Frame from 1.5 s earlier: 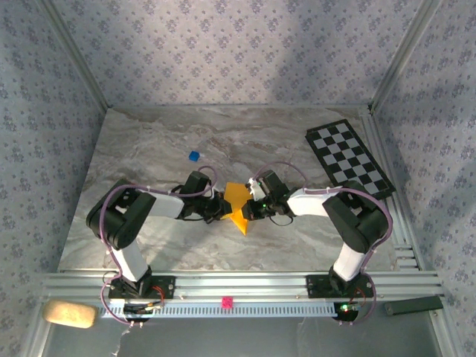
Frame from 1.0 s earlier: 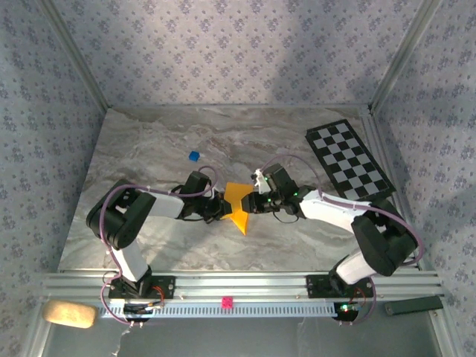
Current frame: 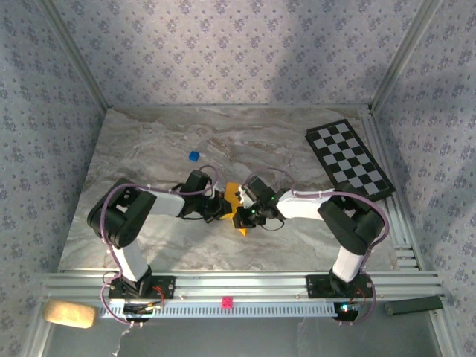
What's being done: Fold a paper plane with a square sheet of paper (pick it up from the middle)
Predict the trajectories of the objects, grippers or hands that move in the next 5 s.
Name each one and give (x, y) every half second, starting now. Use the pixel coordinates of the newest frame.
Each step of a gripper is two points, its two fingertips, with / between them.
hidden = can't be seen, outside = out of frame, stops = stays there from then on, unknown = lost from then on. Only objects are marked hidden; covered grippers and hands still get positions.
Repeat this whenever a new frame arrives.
orange paper sheet: (237, 206) (237, 206) (237, 206) (237, 206) (237, 205) (237, 205) (236, 203) (234, 201) (231, 199) stops
robot's left gripper: (234, 214)/(234, 214) (234, 214)/(234, 214) (234, 214)/(234, 214) (234, 213)/(234, 213) (234, 212)/(234, 212) (233, 212)/(234, 211) (235, 209)/(235, 209) (229, 207)/(229, 207) (222, 203)/(222, 203) (214, 196)/(215, 196) (237, 206)/(237, 206)
robot's right gripper: (235, 226)/(235, 226) (236, 227)/(236, 227) (242, 234)/(243, 234) (246, 231)/(247, 231) (236, 220)/(237, 220) (240, 221)/(240, 221) stops

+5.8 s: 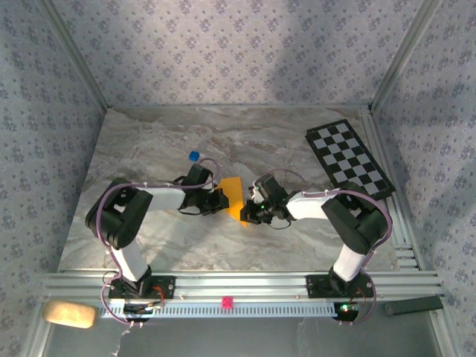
orange paper sheet: (231, 198) (231, 198) (231, 198) (231, 199) (232, 199) (232, 199) (239, 208) stops
robot's left gripper: (228, 207)/(228, 207) (216, 200)/(217, 199) (223, 200)/(226, 199) (225, 203)/(225, 203) (224, 204)/(225, 203) (225, 204)/(225, 204) (231, 211)/(232, 211) (221, 200)/(231, 196) (213, 201)/(222, 196) (216, 200)/(224, 194) (219, 200)/(226, 194)
robot's right gripper: (241, 219)/(241, 220) (241, 220)/(241, 220) (241, 220)/(241, 220) (237, 214)/(237, 214) (233, 215)/(233, 215) (249, 226)/(249, 226) (257, 214)/(260, 215) (256, 209)/(264, 211) (249, 213)/(256, 214) (246, 214)/(251, 215) (246, 214)/(249, 214)

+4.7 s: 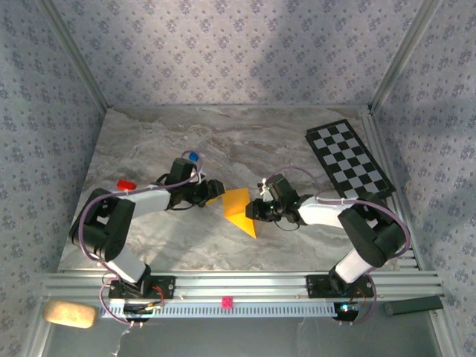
robot's left gripper: (217, 198)/(225, 192) (219, 200)/(227, 194) (220, 201)/(228, 194) (223, 201)/(229, 195) (227, 195)/(229, 194) (229, 193)/(229, 193) (226, 192)/(226, 192) (225, 193)/(225, 193) (227, 189)/(227, 189) stops
robot's right gripper: (246, 213)/(251, 214) (247, 213)/(248, 213) (248, 206)/(248, 206) (248, 206)/(248, 206) (249, 208)/(249, 208) (249, 208)/(249, 208) (262, 203)/(272, 205) (271, 196)/(282, 197) (240, 220)/(248, 213) (238, 223)/(245, 215) (242, 221)/(245, 217)

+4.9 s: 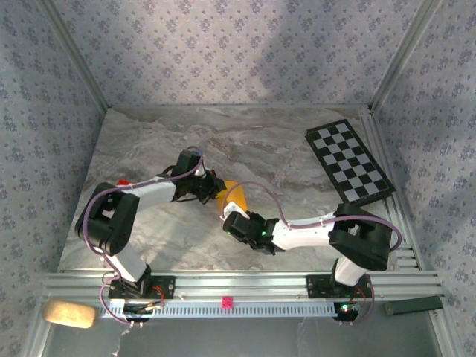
robot's left gripper: (227, 190)/(227, 190) (225, 194)/(229, 189) (226, 193)/(226, 193) (226, 194)/(226, 194) (226, 194)/(226, 194) (226, 192)/(226, 192) (226, 192)/(226, 192) (226, 193)/(226, 192) (214, 193)/(222, 184) (211, 193)/(220, 183) (217, 191)/(218, 190)
robot's right gripper: (241, 221)/(245, 216) (243, 220)/(245, 218) (245, 220)/(248, 217) (248, 222)/(250, 220) (249, 220)/(251, 218) (251, 222)/(253, 220) (249, 222)/(252, 219) (249, 221)/(249, 221) (244, 222)/(244, 222) (241, 222)/(242, 221) (239, 222)/(242, 220)

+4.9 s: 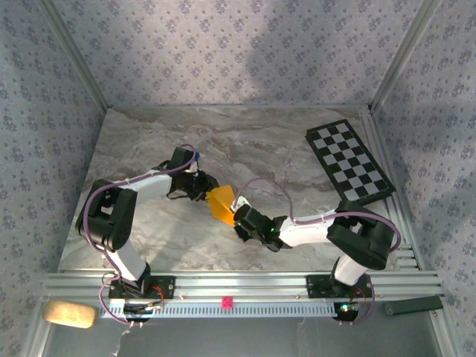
robot's left gripper: (216, 193)/(219, 189) (217, 190)/(218, 190) (217, 190)/(218, 190) (213, 193)/(220, 186) (207, 189)/(213, 183) (220, 191)/(220, 191) (223, 198)/(223, 198) (221, 202)/(221, 202) (219, 203)/(219, 203) (226, 194)/(226, 194) (231, 198)/(231, 198)

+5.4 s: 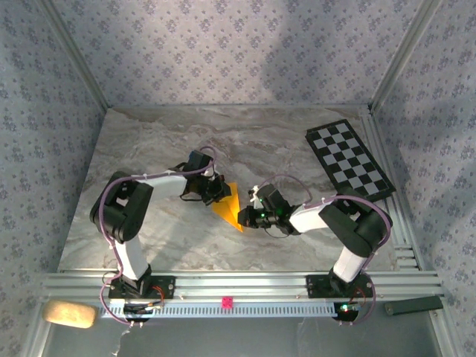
robot's right gripper: (237, 219)/(237, 219) (237, 219)/(237, 219) (237, 220)/(237, 220) (237, 219)/(237, 220) (237, 219)/(237, 220) (238, 220)/(238, 220) (240, 223)/(241, 224) (241, 226)/(242, 227) (243, 229)/(244, 229) stops

